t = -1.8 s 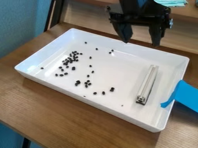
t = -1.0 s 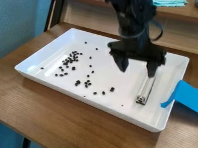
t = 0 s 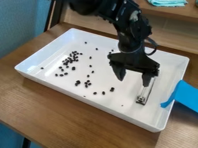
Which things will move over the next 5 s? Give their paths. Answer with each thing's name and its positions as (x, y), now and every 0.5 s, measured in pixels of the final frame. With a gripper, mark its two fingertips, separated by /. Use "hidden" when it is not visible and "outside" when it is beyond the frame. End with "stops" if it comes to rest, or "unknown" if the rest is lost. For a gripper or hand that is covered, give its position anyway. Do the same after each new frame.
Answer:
silver aluminum bar: (148, 84) (148, 84) (148, 84) (148, 84) (142, 85) (135, 85) (118, 80) (96, 72) (76, 67) (68, 59) (68, 49)
black beans: (79, 67) (79, 67) (79, 67) (79, 67) (79, 67) (79, 67) (79, 67) (76, 66) (67, 64) (62, 62) (61, 62)
black robot gripper: (121, 81)/(146, 87) (122, 79)/(145, 84) (128, 79)/(152, 84) (135, 82)/(159, 88) (133, 86)/(151, 90) (128, 89)/(140, 92) (111, 83)/(122, 87) (90, 75)/(100, 78) (70, 69)/(79, 72) (62, 61)/(70, 64) (61, 51)/(70, 55)

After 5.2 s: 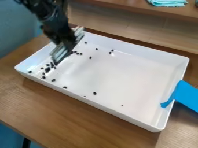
silver aluminum bar: (68, 45) (106, 47) (128, 61) (122, 60) (116, 59) (108, 58) (92, 54) (80, 51) (71, 49) (64, 46) (87, 43)
black beans: (61, 62) (61, 62) (61, 62) (61, 62) (61, 62) (61, 62) (60, 62) (59, 62) (58, 61) (56, 62) (55, 62)
black robot gripper: (61, 47)/(70, 51) (98, 51)/(108, 54) (121, 65)/(131, 68) (115, 64)/(125, 67) (109, 63)/(118, 66) (100, 61)/(110, 64) (85, 57)/(94, 59) (73, 53)/(82, 55) (64, 51)/(73, 53) (58, 49)/(66, 52) (80, 46)/(90, 48)

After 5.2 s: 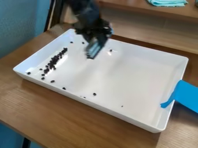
silver aluminum bar: (99, 42) (110, 54) (111, 63) (108, 62) (105, 59) (102, 56) (86, 54) (68, 54) (51, 50) (66, 57) (83, 64)
black beans: (55, 62) (55, 62) (55, 62) (55, 62) (56, 62) (56, 62) (55, 63) (51, 66) (46, 66) stops
black robot gripper: (92, 44)/(102, 46) (103, 58)/(114, 61) (105, 68)/(115, 71) (102, 66)/(112, 69) (100, 63)/(109, 65) (96, 60)/(105, 62) (79, 57)/(89, 59) (61, 57)/(71, 60) (44, 55)/(54, 58) (58, 61)/(69, 64) (75, 68)/(86, 71)

